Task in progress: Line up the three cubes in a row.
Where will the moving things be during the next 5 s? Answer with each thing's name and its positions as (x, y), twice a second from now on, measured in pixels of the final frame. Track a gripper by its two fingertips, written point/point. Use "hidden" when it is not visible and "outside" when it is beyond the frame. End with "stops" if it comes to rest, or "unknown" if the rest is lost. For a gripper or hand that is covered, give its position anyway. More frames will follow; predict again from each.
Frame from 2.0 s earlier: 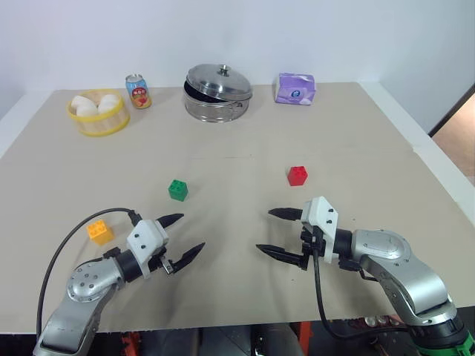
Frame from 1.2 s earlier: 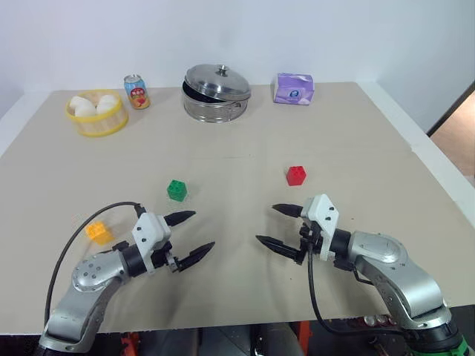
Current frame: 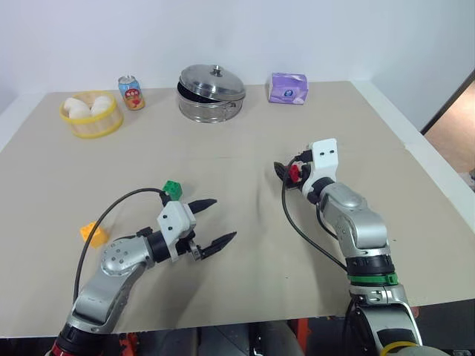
red cube: (292, 174) (292, 172) (292, 170) (258, 204) (260, 220) (262, 227) stops
left gripper: (217, 200)/(237, 231) (214, 205)/(234, 237) (212, 211)/(231, 243) (200, 219)/(217, 253) (200, 218)/(219, 251) (200, 216)/(219, 250) (182, 207)/(206, 234) (154, 192)/(186, 206) (144, 189)/(179, 196) (146, 189)/(180, 194) (151, 187)/(183, 194)
right gripper: (295, 157)/(274, 162) (295, 161)/(277, 167) (295, 164)/(281, 171) (257, 195)/(250, 217) (258, 211)/(254, 232) (250, 214)/(256, 246) (241, 207)/(249, 243) (230, 197)/(237, 236) (224, 192)/(230, 232) (221, 192)/(227, 232) (220, 184)/(222, 223)

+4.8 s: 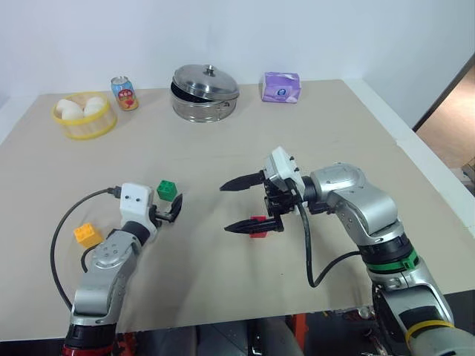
green cube: (167, 191) (167, 191) (175, 192) (189, 200) (211, 221) (216, 223) (214, 226) stops
left gripper: (149, 188)/(182, 194) (154, 186)/(186, 194) (166, 187)/(189, 194) (184, 192)/(200, 203) (213, 211)/(218, 228) (219, 213)/(223, 231) (217, 211)/(220, 239) (190, 192)/(202, 220) (91, 198)/(126, 199) (45, 216)/(88, 200) (59, 225)/(98, 212)
right gripper: (220, 189)/(224, 228) (221, 176)/(219, 214) (227, 179)/(225, 217) (232, 182)/(232, 221) (236, 186)/(236, 224) (243, 193)/(243, 231) (243, 194)/(243, 233) (241, 192)/(242, 231) (233, 188)/(238, 228) (227, 189)/(235, 228) (226, 190)/(235, 229)

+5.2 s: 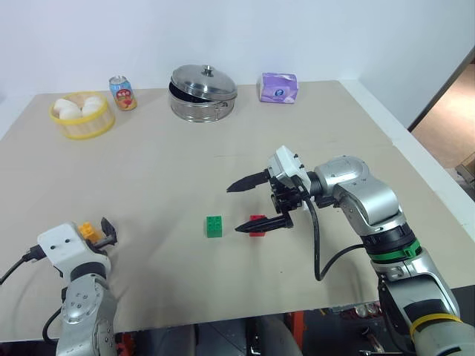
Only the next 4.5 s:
yellow cube: (89, 235) (87, 237) (148, 206) (162, 222) (157, 229) (159, 226) (166, 228) stops
left gripper: (65, 229)/(103, 217) (75, 237)/(95, 228) (139, 203)/(163, 206) (158, 216)/(173, 230) (157, 221)/(167, 240) (158, 217)/(168, 237) (166, 220)/(175, 239) (164, 212)/(178, 237) (162, 205)/(180, 235) (165, 214)/(190, 245)
right gripper: (226, 191)/(235, 229) (226, 191)/(234, 229) (224, 188)/(231, 227) (226, 186)/(231, 227) (230, 186)/(236, 227) (232, 187)/(237, 228) (234, 188)/(238, 228) (247, 184)/(247, 223) (261, 181)/(256, 218) (281, 188)/(269, 223)

